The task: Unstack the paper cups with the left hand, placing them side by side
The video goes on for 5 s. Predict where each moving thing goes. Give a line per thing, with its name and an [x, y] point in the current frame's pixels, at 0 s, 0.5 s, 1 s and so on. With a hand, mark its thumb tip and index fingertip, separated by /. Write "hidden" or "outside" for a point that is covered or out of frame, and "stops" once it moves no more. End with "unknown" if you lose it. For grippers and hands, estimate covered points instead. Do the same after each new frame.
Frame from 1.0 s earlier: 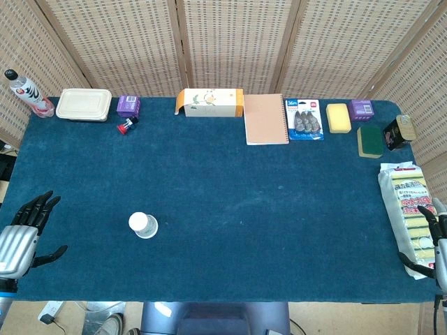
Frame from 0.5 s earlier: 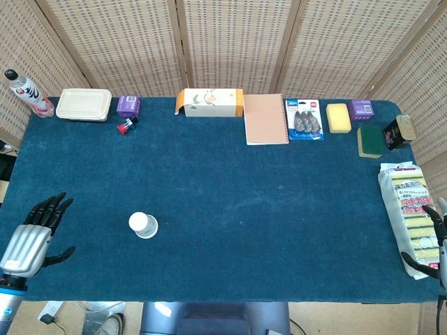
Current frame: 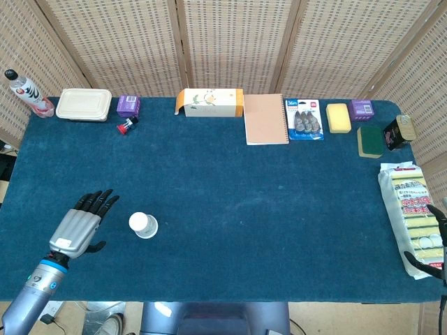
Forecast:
white paper cup: [143, 225] [143, 225] [143, 225] [143, 225] [143, 224] [141, 222] [133, 215] [116, 213] [115, 218] [122, 216] [122, 217]
left robot hand: [105, 243]/[118, 197] [133, 239]/[148, 195] [136, 236]/[148, 206] [136, 234]/[145, 208] [136, 233]/[144, 209] [133, 232]/[140, 208] [124, 227]/[131, 201] [107, 225]/[112, 200] [108, 228]/[113, 204] [115, 226]/[121, 202] [116, 226]/[121, 203]

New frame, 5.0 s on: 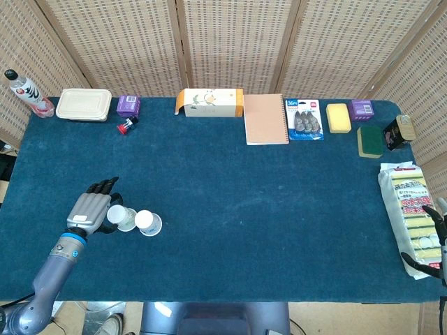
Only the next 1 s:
left robot hand: [116, 226]/[121, 203] [98, 225]/[98, 189] [80, 225]/[75, 176]

